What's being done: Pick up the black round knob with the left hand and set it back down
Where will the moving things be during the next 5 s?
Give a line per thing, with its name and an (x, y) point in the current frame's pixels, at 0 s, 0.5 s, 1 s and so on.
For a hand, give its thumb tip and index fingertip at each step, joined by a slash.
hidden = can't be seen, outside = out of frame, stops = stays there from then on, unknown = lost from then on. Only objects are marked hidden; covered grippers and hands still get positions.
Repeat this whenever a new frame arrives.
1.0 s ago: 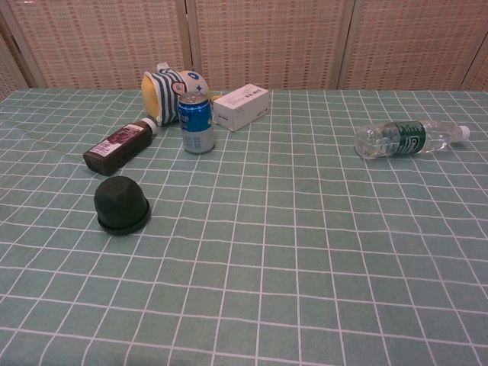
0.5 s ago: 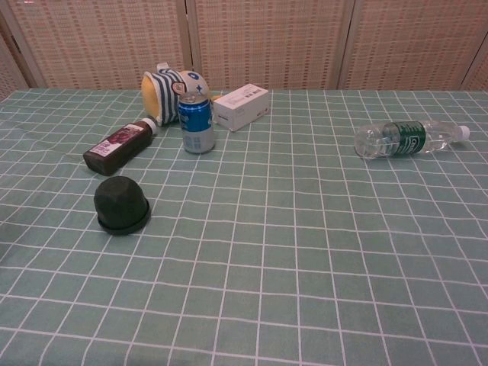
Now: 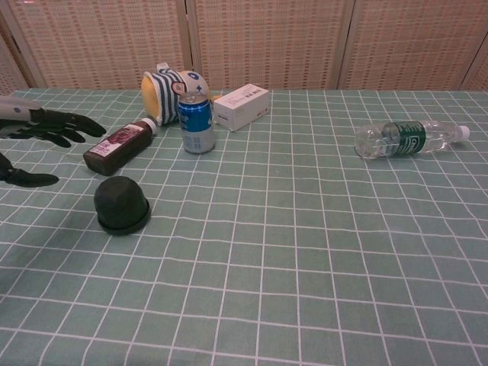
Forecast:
black dice cup: (121, 203) (121, 203) (121, 203) (121, 204) (119, 207) (114, 208) (114, 194) (124, 130) (94, 25) (75, 47) (79, 129)
black round dice tray with dice: (124, 216) (124, 216) (124, 216) (124, 217) (123, 220) (118, 222) (120, 208) (137, 140) (117, 26) (95, 50) (92, 139)
left robot hand: (59, 179)/(106, 133) (116, 176)/(153, 144) (119, 205)/(156, 172) (112, 220)/(147, 189) (110, 223)/(143, 197) (104, 224)/(137, 198) (104, 210)/(136, 181) (118, 142)/(136, 106) (86, 23)/(99, 7) (65, 55)/(89, 38) (67, 149)/(104, 112)

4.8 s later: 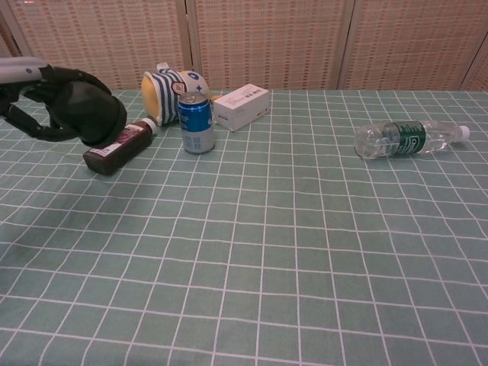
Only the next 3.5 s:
black dice cup: (88, 113) (67, 154) (64, 183) (80, 193) (82, 199) (83, 198) (86, 195) (69, 171)
black round dice tray with dice: (103, 122) (77, 165) (72, 194) (87, 205) (87, 211) (88, 210) (91, 207) (95, 204)
left robot hand: (77, 134)/(111, 95) (53, 172)/(92, 138) (51, 198)/(90, 167) (66, 208)/(105, 174) (64, 216)/(106, 177) (63, 206)/(107, 163) (67, 200)/(105, 164) (52, 178)/(86, 147)

